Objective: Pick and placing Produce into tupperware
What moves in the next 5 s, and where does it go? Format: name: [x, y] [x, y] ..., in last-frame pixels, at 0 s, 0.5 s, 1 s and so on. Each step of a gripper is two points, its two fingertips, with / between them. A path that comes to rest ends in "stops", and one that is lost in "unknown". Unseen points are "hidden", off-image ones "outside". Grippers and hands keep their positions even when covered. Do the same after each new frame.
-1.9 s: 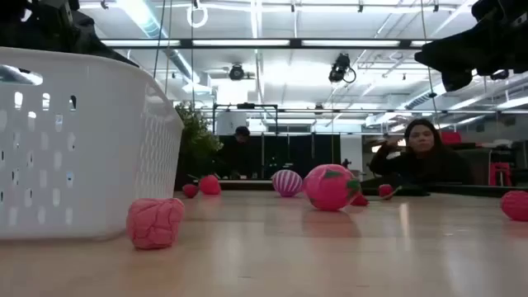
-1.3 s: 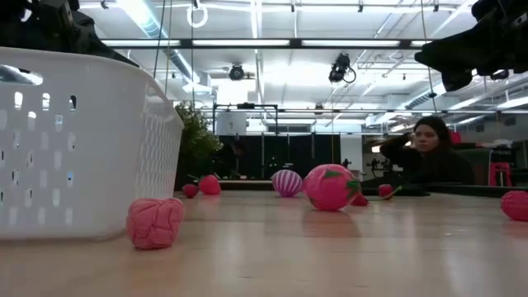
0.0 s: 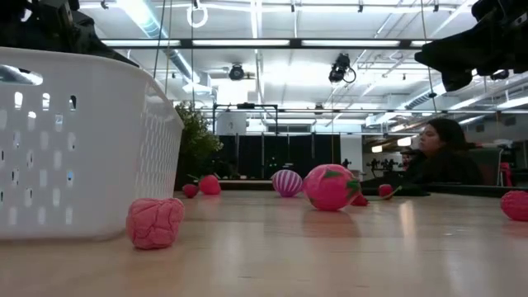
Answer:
robot's left gripper: [140, 78]/[140, 69] [140, 78]/[140, 69] [140, 78]/[140, 69] [140, 78]/[140, 69] [140, 78]/[140, 69] [141, 78]/[140, 72] [145, 58]/[144, 52] [146, 42]/[145, 32] [141, 4]/outside outside outside
robot's right gripper: [422, 49]/[414, 57] [422, 49]/[414, 57] [422, 49]/[414, 57] [422, 49]/[414, 57] [422, 49]/[414, 57] [421, 49]/[414, 57] [421, 4]/[415, 18] outside [411, 13]/[402, 30] [387, 141]/[392, 148] [380, 188]/[390, 187]

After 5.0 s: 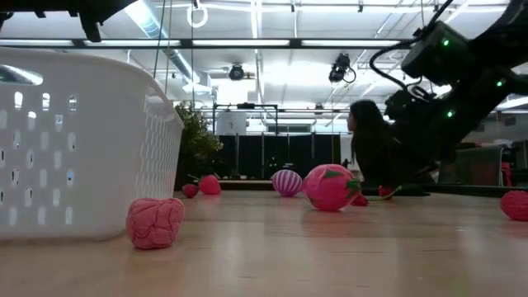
small red berry: [385, 191] hidden hidden [229, 28] hidden [73, 193] stops
robot's left gripper: outside outside outside outside outside [144, 24]/[143, 12] [128, 80]/[126, 69] [99, 131]/[96, 124] [90, 164]/[93, 163] [83, 180]/[90, 182] [86, 188]/[95, 192]
robot's right gripper: [380, 188]/[390, 187] [375, 203]/[388, 202] [376, 195]/[380, 195] [270, 67]/[272, 72] [89, 10]/[99, 22] [76, 110]/[95, 116] outside/[190, 18] [240, 35]/[242, 51] stops

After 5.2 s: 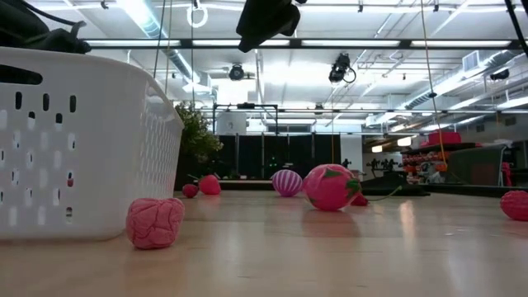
round pink fruit: hidden hidden [116, 44] [91, 110] [59, 199] stops
robot's left gripper: [86, 191]/[95, 194] [108, 175]/[109, 175] [141, 53]/[141, 52] [63, 127]/[61, 125] [73, 120]/[60, 104] outside outside outside outside outside outside
robot's right gripper: [240, 34]/[241, 50] [240, 34]/[242, 50] [270, 48]/[268, 62] [334, 36]/[321, 50] [343, 18]/[331, 32] [341, 20]/[327, 33] [341, 19]/[327, 33] [335, 15]/[322, 30] [328, 16]/[318, 31] stops

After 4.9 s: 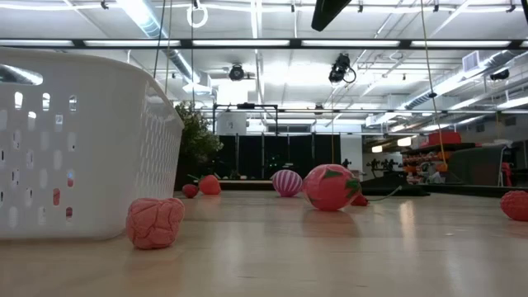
robot's left gripper: outside outside outside outside outside [54, 10]/[54, 10] [100, 121]/[99, 120] [126, 61]/[120, 51] outside outside outside
robot's right gripper: [327, 16]/[316, 31] [326, 16]/[316, 31] [326, 16]/[316, 31] [326, 16]/[315, 31] [320, 15]/[311, 30] [320, 16]/[312, 31] [350, 15]/[343, 27] [289, 68]/[289, 68] [208, 57]/[211, 65] [187, 141]/[190, 143] [185, 141]/[189, 141]

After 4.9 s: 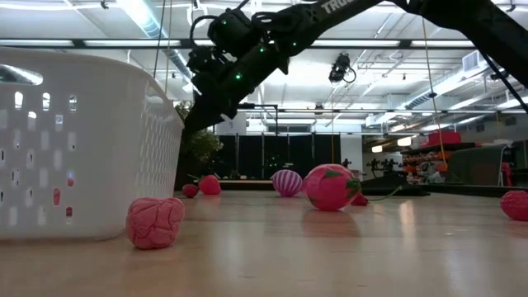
red strawberry: [210, 185] [210, 185] [210, 185] [210, 185] [209, 185] [208, 185] [208, 185] [209, 184] [209, 184] [190, 170] hidden
robot's right gripper: [181, 132]/[186, 132] [193, 143]/[202, 144] [181, 157]/[192, 158] [185, 168]/[197, 168] [188, 174]/[199, 173] [190, 166]/[190, 166] [188, 169]/[191, 168] [191, 176]/[201, 173] [197, 174]/[197, 173] [179, 161]/[179, 161] [134, 117]/[134, 117]

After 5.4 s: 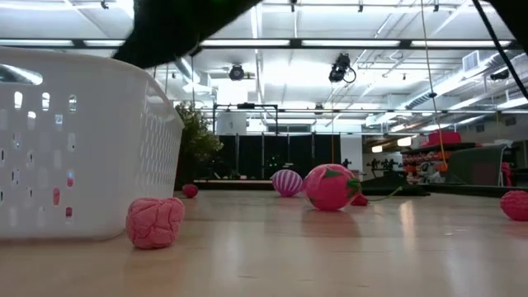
red strawberry: hidden [78, 66] [72, 170] [79, 196] [81, 196] [81, 196] [45, 197] [34, 198] [30, 198] stops
robot's right gripper: [105, 68]/[105, 68] [47, 24]/[47, 24] [69, 89]/[75, 93] outside [242, 30]/[227, 55] [162, 159]/[168, 159] [120, 234]/[138, 222] [125, 184]/[129, 183] outside [2, 53]/[28, 68] [73, 13]/[101, 43]

